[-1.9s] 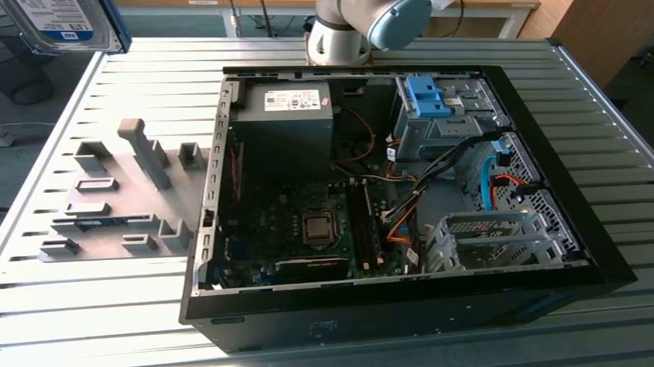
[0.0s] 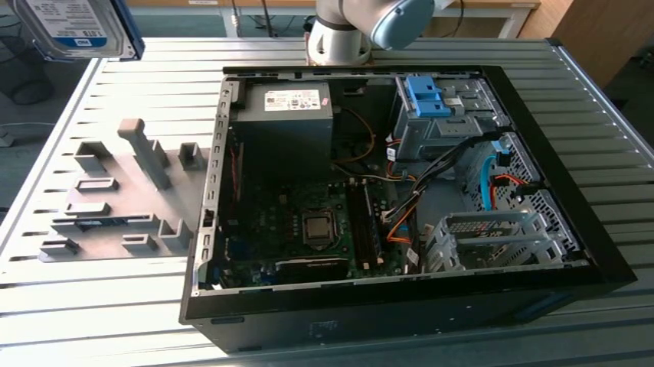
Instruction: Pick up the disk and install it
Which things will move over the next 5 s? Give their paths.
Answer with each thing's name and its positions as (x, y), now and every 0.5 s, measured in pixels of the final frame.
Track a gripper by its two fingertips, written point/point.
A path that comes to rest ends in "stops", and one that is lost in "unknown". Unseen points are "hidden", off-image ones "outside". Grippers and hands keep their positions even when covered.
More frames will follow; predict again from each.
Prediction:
hard disk in blue caddy: (72, 9) (81, 9) (91, 9) (101, 9) (110, 9) (119, 9) (129, 9) (137, 9) (142, 11) (148, 12) (153, 13)

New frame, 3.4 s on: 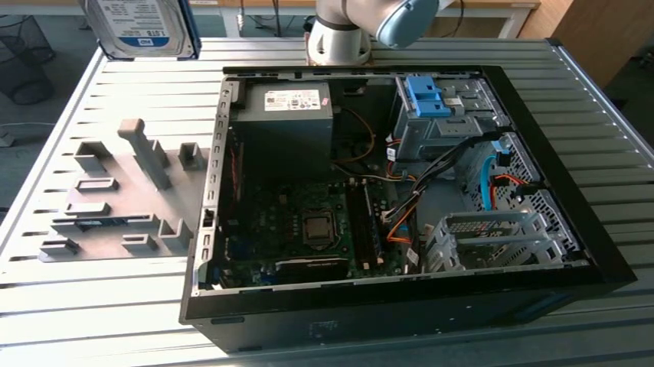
hard disk in blue caddy: (136, 9) (141, 10) (147, 12) (152, 13) (157, 14) (156, 17) (156, 19) (166, 19) (174, 19) (181, 19) (188, 19)

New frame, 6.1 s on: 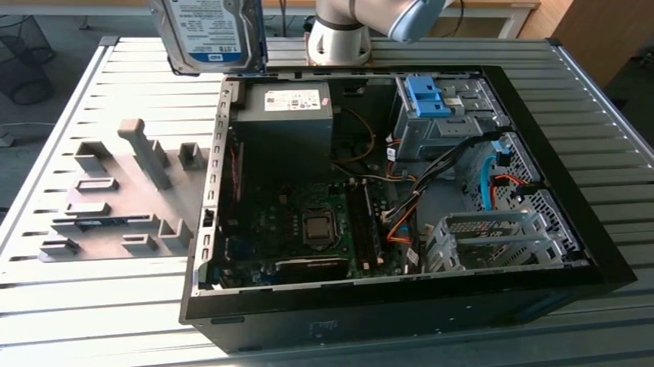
hard disk in blue caddy: (206, 19) (214, 19) (222, 19) (229, 19) (235, 19) (241, 19) (248, 19) (256, 19) (270, 19) (283, 19) (297, 19)

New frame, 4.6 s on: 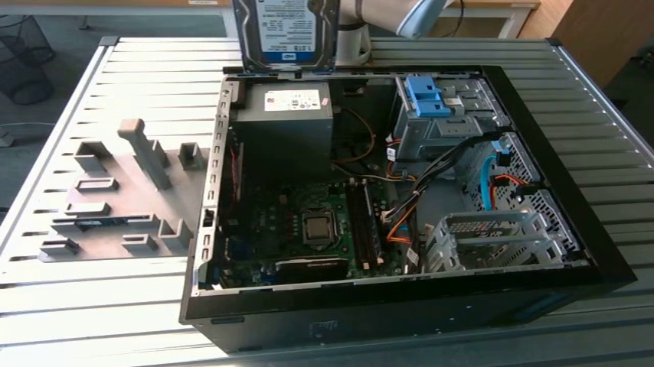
hard disk in blue caddy: (286, 19) (299, 19) (301, 22) (302, 26) (302, 31) (310, 32) (317, 33) (325, 34) (339, 33) (352, 33) (362, 33)

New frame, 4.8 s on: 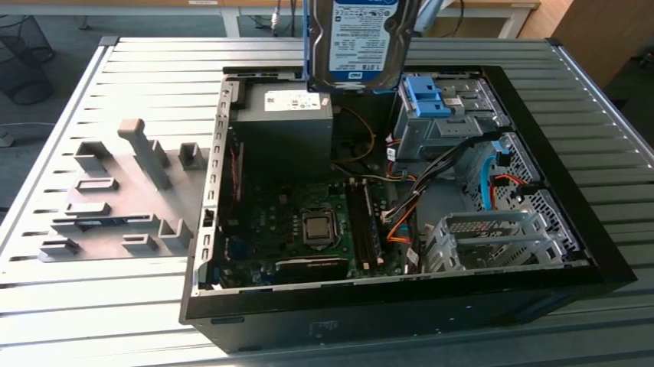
hard disk in blue caddy: (361, 33) (365, 33) (368, 33) (371, 33) (374, 33) (377, 33) (379, 33) (382, 33) (384, 33) (387, 33) (390, 33)

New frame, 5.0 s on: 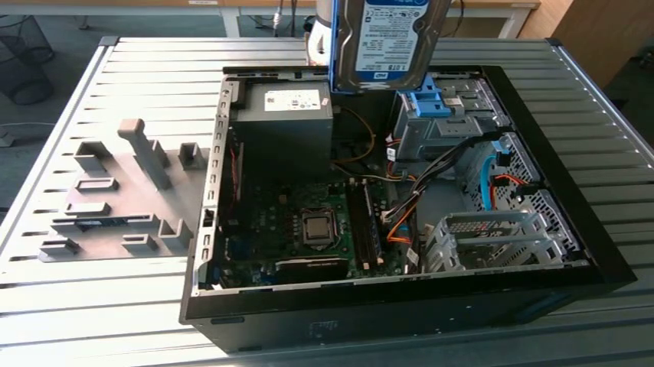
hard disk in blue caddy: (390, 33) (390, 33) (390, 34) (390, 34) (390, 36) (391, 40) (393, 45) (394, 48) (395, 51) (396, 52) (399, 58)
gripper: outside outside outside outside outside outside/(360, 5) outside/(361, 11) outside/(362, 16) (358, 2)/(362, 20) stops

